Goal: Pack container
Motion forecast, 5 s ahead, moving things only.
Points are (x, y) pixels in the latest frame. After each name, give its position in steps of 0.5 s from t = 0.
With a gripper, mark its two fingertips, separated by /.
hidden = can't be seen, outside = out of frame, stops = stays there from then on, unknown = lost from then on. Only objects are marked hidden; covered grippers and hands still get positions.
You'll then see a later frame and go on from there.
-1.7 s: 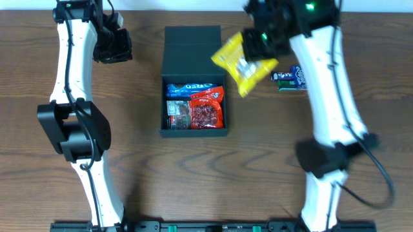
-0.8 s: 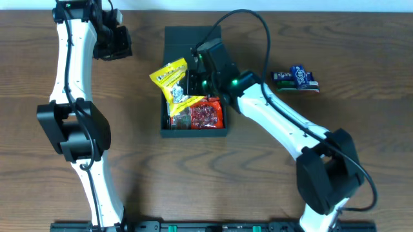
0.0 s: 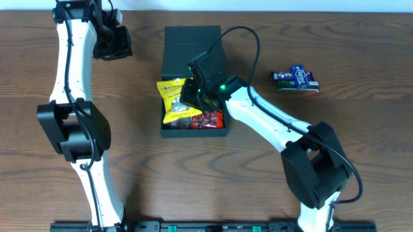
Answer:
robot's right gripper: (182, 100)/(183, 100) (168, 99)/(196, 108) (188, 86)/(188, 86) (187, 113)/(187, 113) (184, 113)/(184, 113) (210, 41)/(241, 39) (281, 57)/(313, 62) (303, 68)/(327, 69) (294, 73)/(315, 72) (291, 76)/(309, 75) (292, 76)/(302, 76)

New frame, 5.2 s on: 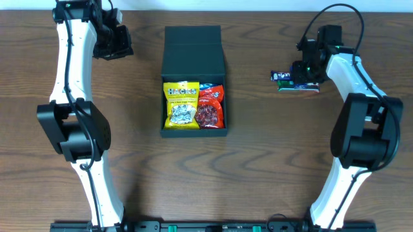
blue Eclipse gum pack: (297, 77) (297, 79) (248, 53) (217, 73) (211, 84) (211, 89) (213, 92) (209, 93) (205, 93) stops
robot's right gripper: (292, 77)/(301, 76) (289, 78)/(298, 78) (240, 56)/(250, 54) (209, 84)/(217, 76) (204, 91)/(210, 83) (209, 89)/(219, 88) (208, 89)/(224, 88) (211, 88)/(225, 87) (244, 76)/(244, 76) (286, 62)/(303, 74) (294, 64)/(305, 77)

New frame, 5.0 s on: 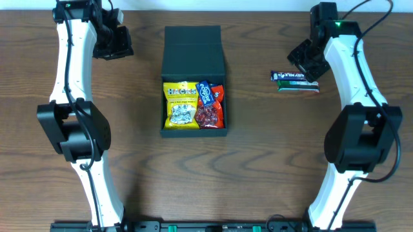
green and red chocolate bar: (298, 86) (298, 86) (298, 86) (299, 87) (299, 87) (299, 87) (295, 89) (293, 78) (251, 69) (213, 75) (200, 93)
robot's left gripper: (128, 46)/(135, 44) (128, 46)/(135, 44) (128, 45)/(135, 44) (127, 44)/(135, 43) (127, 44)/(135, 42) (127, 44)/(135, 42) (127, 44)/(135, 42) (127, 44)/(135, 42) (127, 44)/(135, 42) (127, 44)/(134, 43) (114, 44)/(121, 42)
robot's right gripper: (294, 64)/(305, 77) (290, 78)/(297, 92) (293, 78)/(299, 91) (293, 82)/(298, 94) (294, 81)/(299, 93) (295, 84)/(298, 92) (292, 88)/(294, 93) (290, 77)/(293, 82) (251, 58)/(254, 64) (190, 75)/(193, 80) (200, 93)/(201, 99)

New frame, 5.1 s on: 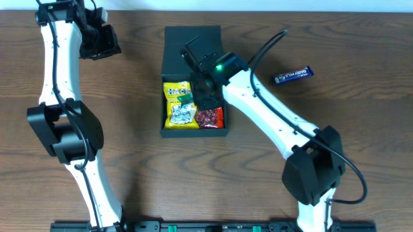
green and red chocolate bar: (199, 95) (199, 106) (199, 117) (199, 113) (203, 111) stops
robot's right gripper: (197, 95)/(198, 101) (196, 107)/(197, 113) (195, 118)/(196, 123) (193, 112)/(199, 129) (195, 113)/(197, 119) (186, 100)/(203, 125) (183, 99)/(192, 112) (188, 77)/(188, 77) (215, 85)/(215, 85) (215, 96)/(215, 96) (216, 103)/(216, 103)

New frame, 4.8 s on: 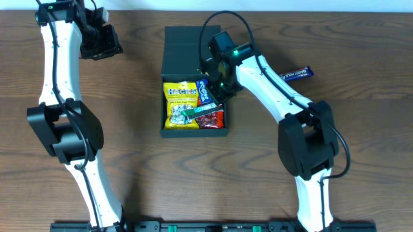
green and red chocolate bar: (202, 111) (202, 112) (202, 112) (201, 111) (201, 111) (202, 114) (203, 122) stops
robot's right gripper: (215, 100)/(215, 100) (216, 109)/(216, 109) (217, 114)/(217, 114) (206, 101)/(206, 101) (198, 100)/(198, 100) (199, 106)/(199, 106) (204, 118)/(204, 118) (203, 117)/(203, 117) (198, 105)/(198, 105) (191, 128)/(191, 128) (189, 130)/(189, 130)

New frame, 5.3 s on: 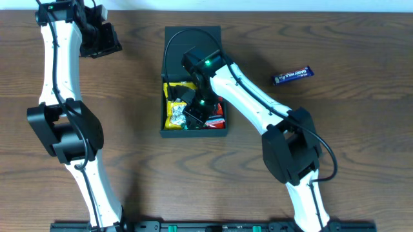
purple Dairy Milk bar: (292, 75) (292, 75) (292, 75) (292, 75) (292, 75) (292, 75) (292, 75) (292, 75) (291, 74) (287, 69) (283, 63)
robot's right gripper: (188, 129)/(188, 129) (189, 131)/(189, 131) (183, 118)/(183, 118) (215, 71)/(215, 71) (266, 53)/(268, 58) (289, 42)/(293, 72) (287, 55)/(291, 81) (285, 61)/(289, 81) (284, 67)/(287, 81) (285, 71)/(286, 77) (271, 55)/(272, 61)

